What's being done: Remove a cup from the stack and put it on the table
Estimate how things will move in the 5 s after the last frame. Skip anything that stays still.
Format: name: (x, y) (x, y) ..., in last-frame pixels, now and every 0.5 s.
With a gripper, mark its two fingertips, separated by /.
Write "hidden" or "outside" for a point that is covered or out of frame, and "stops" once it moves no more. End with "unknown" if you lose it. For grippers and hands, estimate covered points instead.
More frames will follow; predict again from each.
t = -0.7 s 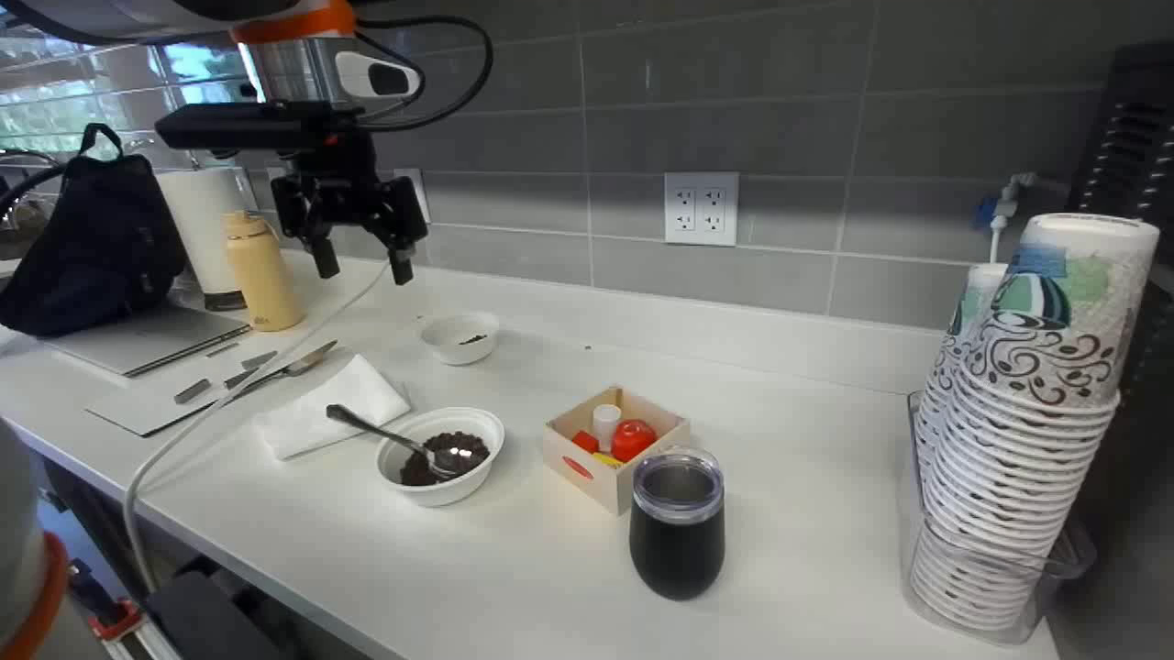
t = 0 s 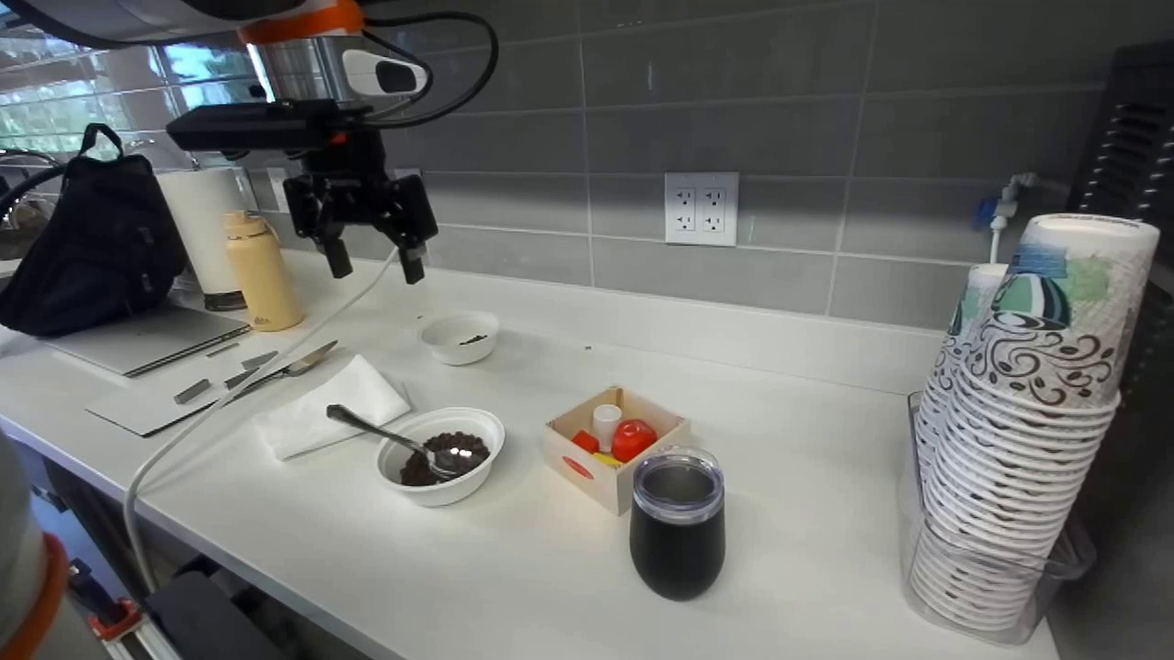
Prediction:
short stack of patterned paper cups: (1057, 326) (1057, 326) (1057, 326) (1057, 326) (1057, 326) (1057, 326) (1057, 326) (1059, 319) (1072, 280) (1061, 224) (1035, 156)
gripper: (415, 280)/(347, 276) (535, 267)/(473, 260) (718, 239)/(647, 225) (874, 183)/(786, 171) (993, 181)/(890, 167) (1099, 200)/(979, 181) (1137, 249)/(1016, 219) (1128, 278)/(1044, 250) (1148, 255)/(1061, 228) (1160, 163)/(1064, 149) (1122, 127)/(1026, 121)

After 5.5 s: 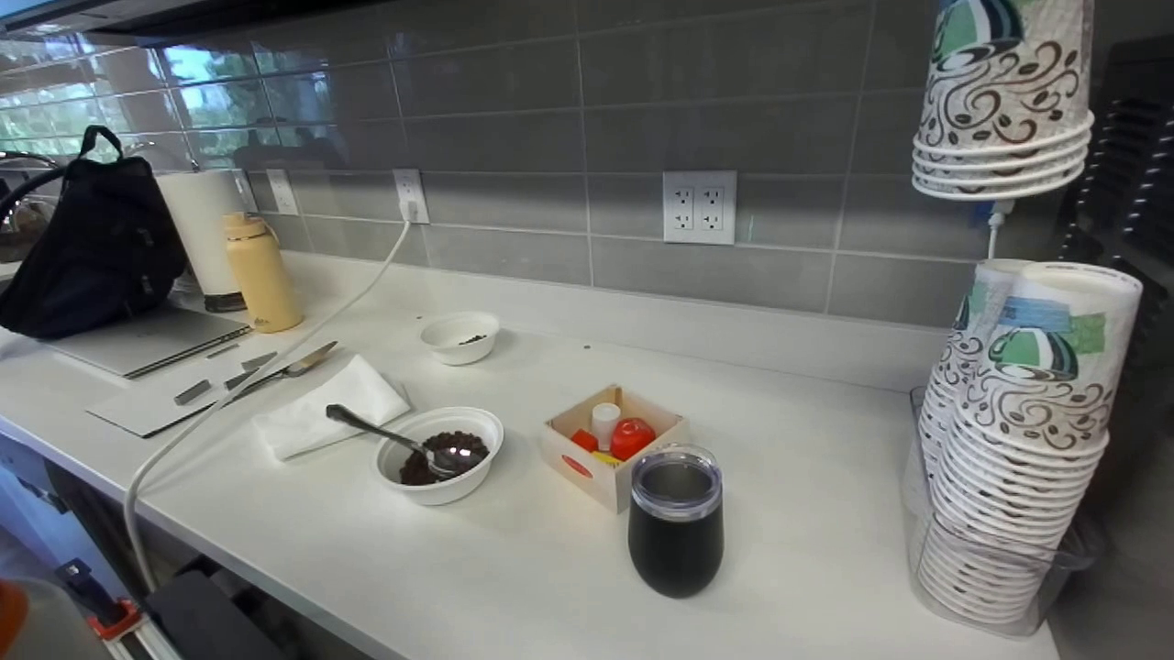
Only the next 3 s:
short stack of patterned paper cups: (1007, 84) (894, 149) (823, 236) (793, 323) (774, 381) (764, 417) (758, 440)
gripper: outside (937, 27)/(859, 41) (848, 190)/(795, 178) (822, 303)/(781, 276) (797, 351)/(762, 324) (784, 390)/(752, 362) (793, 388)/(750, 349)

